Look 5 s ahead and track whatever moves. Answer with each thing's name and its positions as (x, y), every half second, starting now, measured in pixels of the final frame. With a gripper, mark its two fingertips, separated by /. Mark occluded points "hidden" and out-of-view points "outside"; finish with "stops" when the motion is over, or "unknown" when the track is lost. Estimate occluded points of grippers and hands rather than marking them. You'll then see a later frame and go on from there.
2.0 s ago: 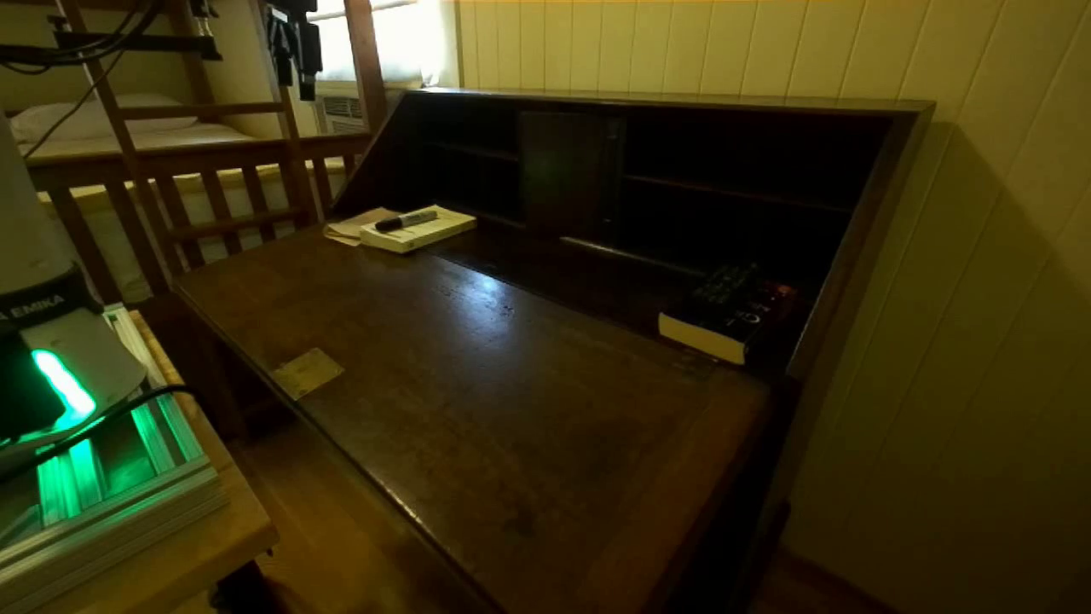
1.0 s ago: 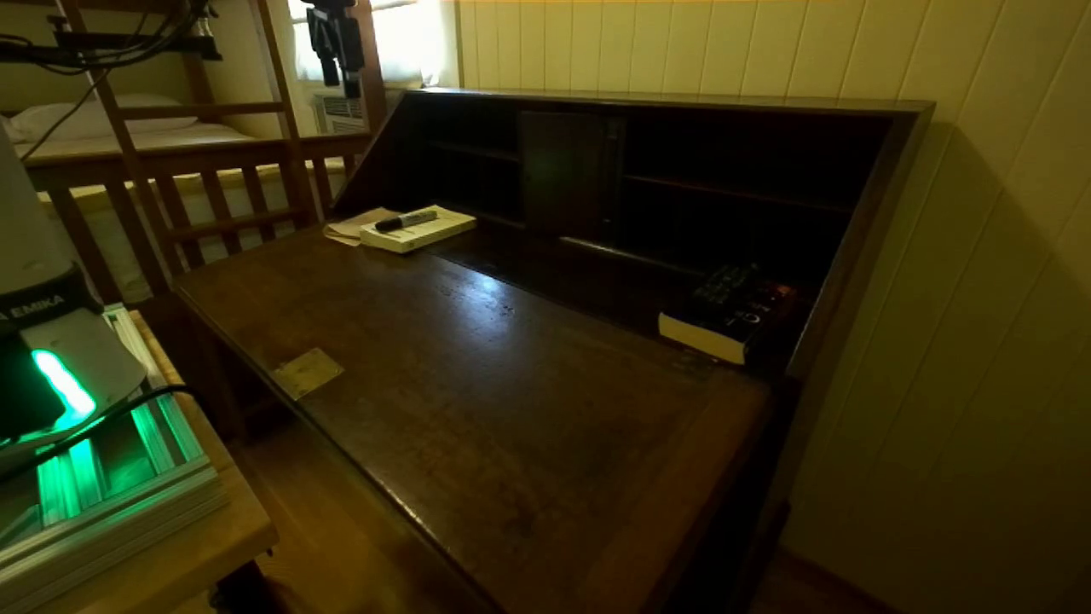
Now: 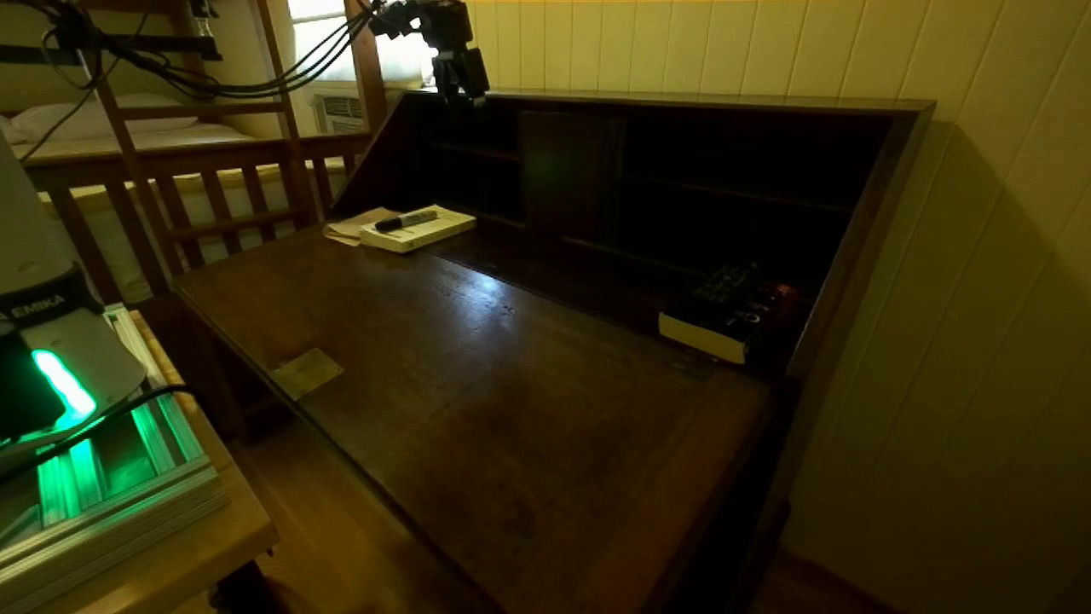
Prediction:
gripper: (482, 121)/(461, 119) (487, 117)/(466, 117) (516, 123)/(499, 121) (525, 126)/(512, 123) (528, 135)/(517, 127) (540, 134)/(529, 122) (540, 141)/(531, 130) (541, 127)/(531, 126) (544, 114)/(532, 129) (551, 109)/(537, 131) (567, 109)/(553, 134)

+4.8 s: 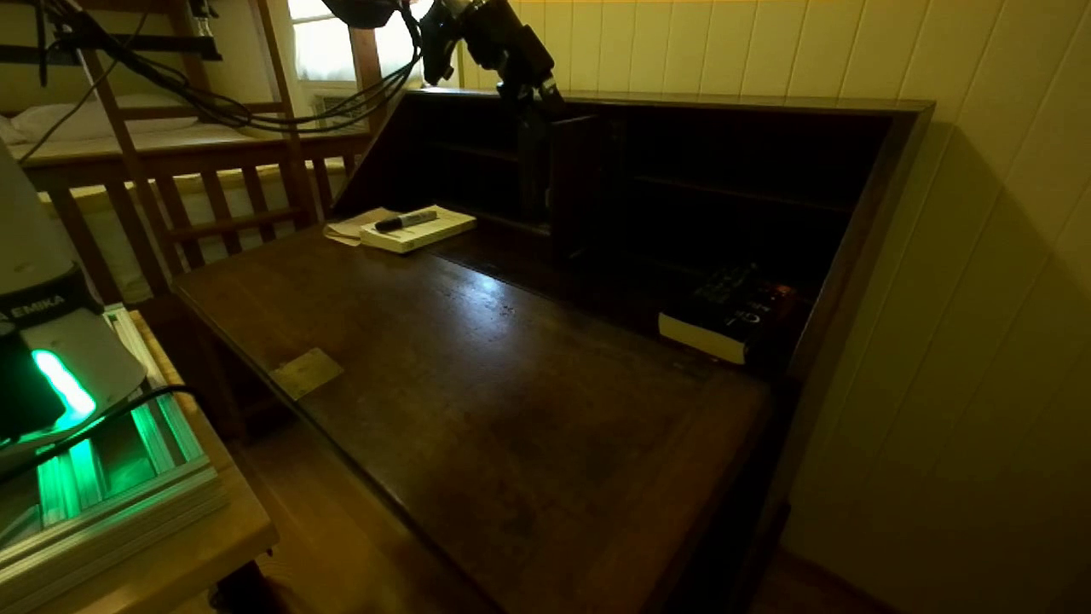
gripper: (562, 110)/(547, 135) (557, 102)/(543, 127) (514, 83)/(505, 101) (503, 104)/(500, 112) (514, 152)/(518, 144) (532, 173)/(542, 154) (534, 173)/(544, 154) (536, 177)/(547, 153) (548, 182)/(556, 155) (562, 184)/(566, 155) (568, 184)/(570, 154)

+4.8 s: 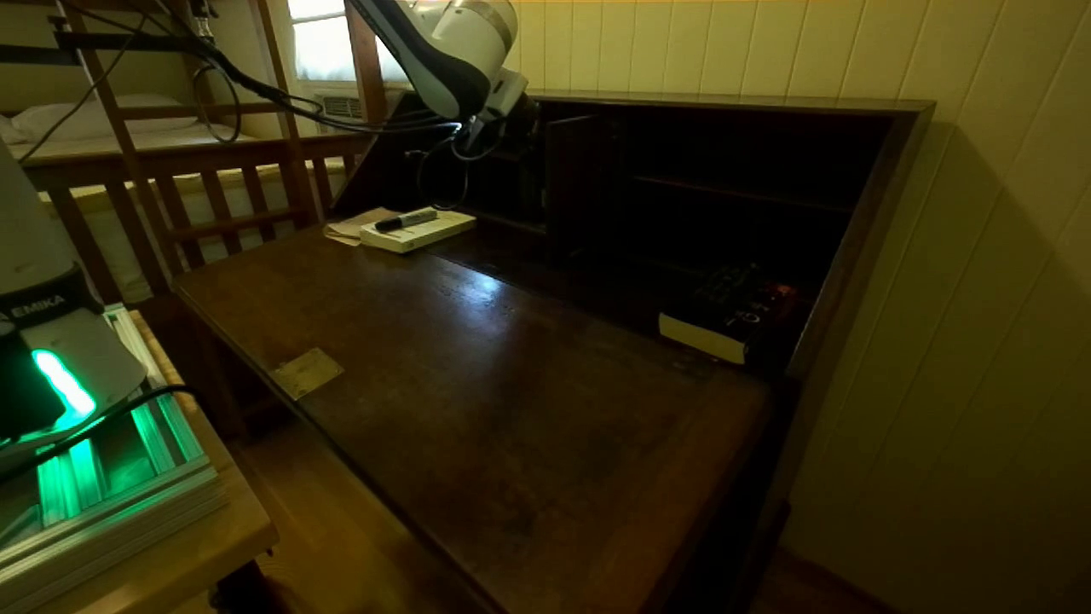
gripper: (567, 181)/(570, 152) (569, 189)/(571, 158) (569, 196)/(576, 164) (570, 201)/(581, 169) (574, 197)/(587, 164) (574, 206)/(587, 174) (582, 194)/(588, 177) (580, 198)/(581, 197) (569, 199)/(569, 199) (544, 204)/(544, 204) (515, 203)/(515, 203)

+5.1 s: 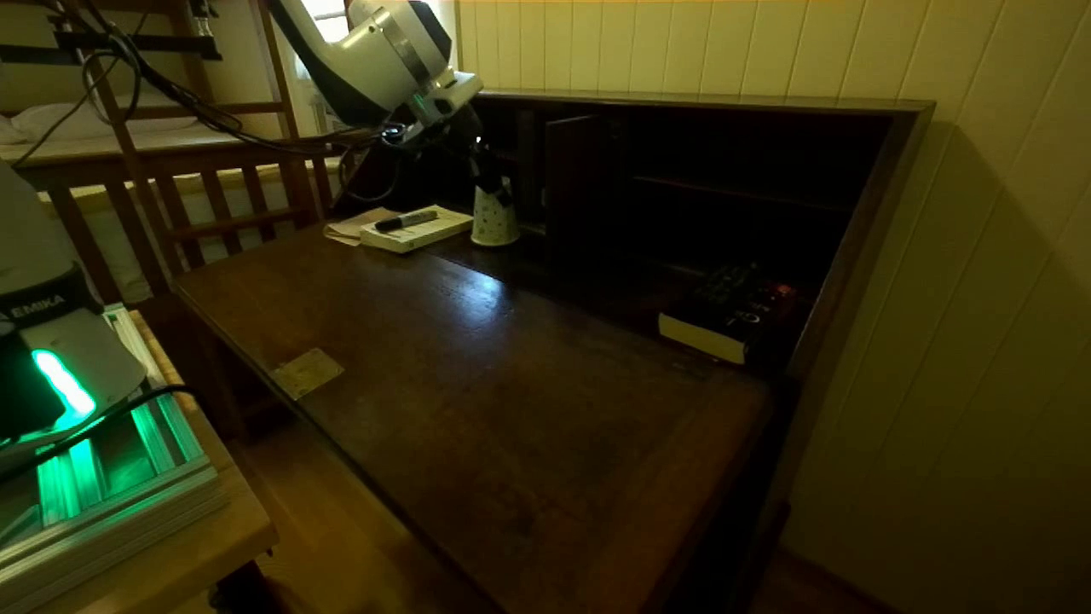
gripper: (508, 203)/(508, 203) (497, 205)/(497, 203) (506, 180)/(505, 170) (506, 177)/(505, 160) (507, 186)/(508, 165) (504, 206)/(506, 183) (493, 216)/(496, 191) (485, 206)/(486, 181) (479, 190)/(475, 166) (482, 180)/(478, 166) (481, 173)/(479, 164)

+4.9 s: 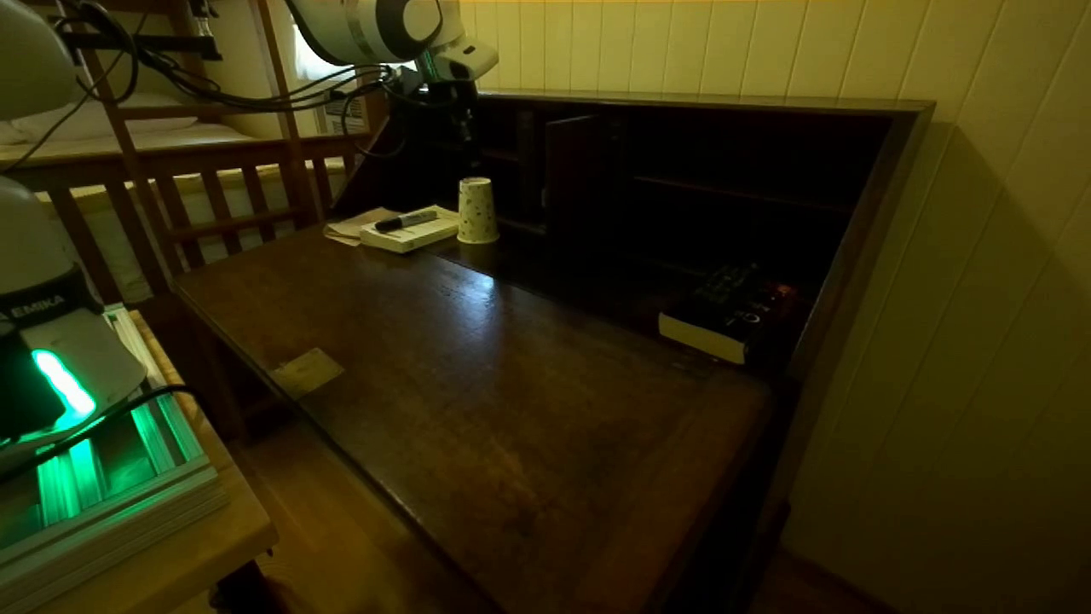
white patterned paper cup: (477, 211) (477, 211) (478, 211) (481, 211) (484, 211) (485, 210) (484, 203) (483, 207) (486, 211) (493, 214) (500, 219)
gripper: (481, 175)/(478, 167) (484, 174)/(476, 155) (491, 186)/(480, 168) (491, 195)/(485, 186) (490, 188)/(490, 187) (492, 187)/(491, 187) (490, 171)/(489, 171) (486, 172)/(485, 173) (487, 173)/(486, 173) (497, 162)/(481, 177) (504, 144)/(471, 171)

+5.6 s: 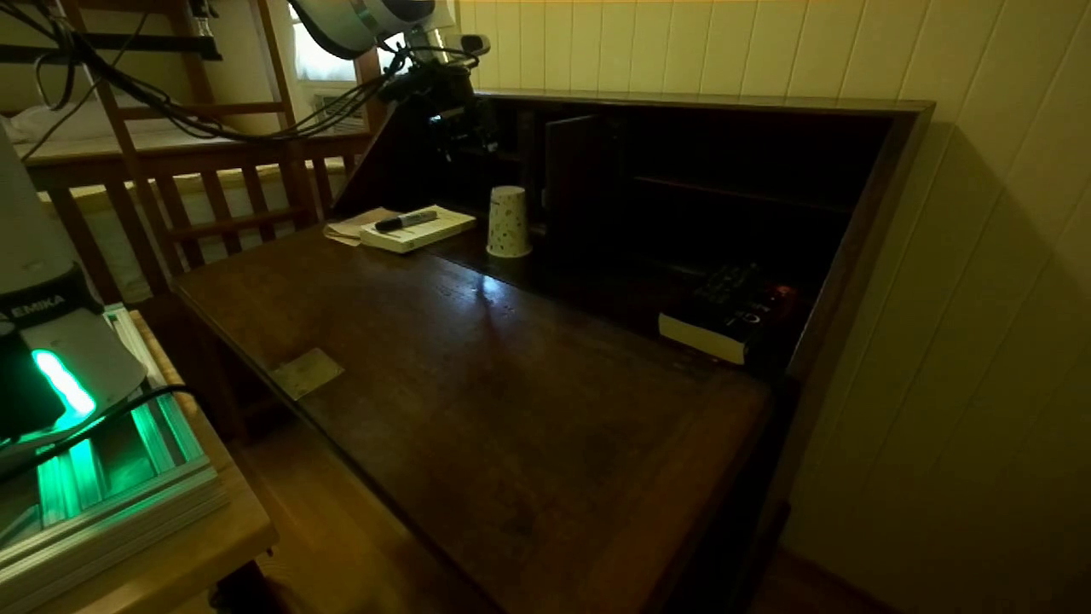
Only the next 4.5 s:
white patterned paper cup: (508, 223) (508, 223) (508, 223) (502, 220) (486, 211) (479, 224) stops
gripper: (495, 165)/(464, 172) (492, 177)/(465, 177) (497, 188)/(471, 186) (493, 192)/(467, 187) (471, 189)/(445, 183) (449, 199)/(422, 192) (456, 177)/(430, 171) (479, 174)/(456, 164) (488, 195)/(471, 178) (493, 207)/(476, 184)

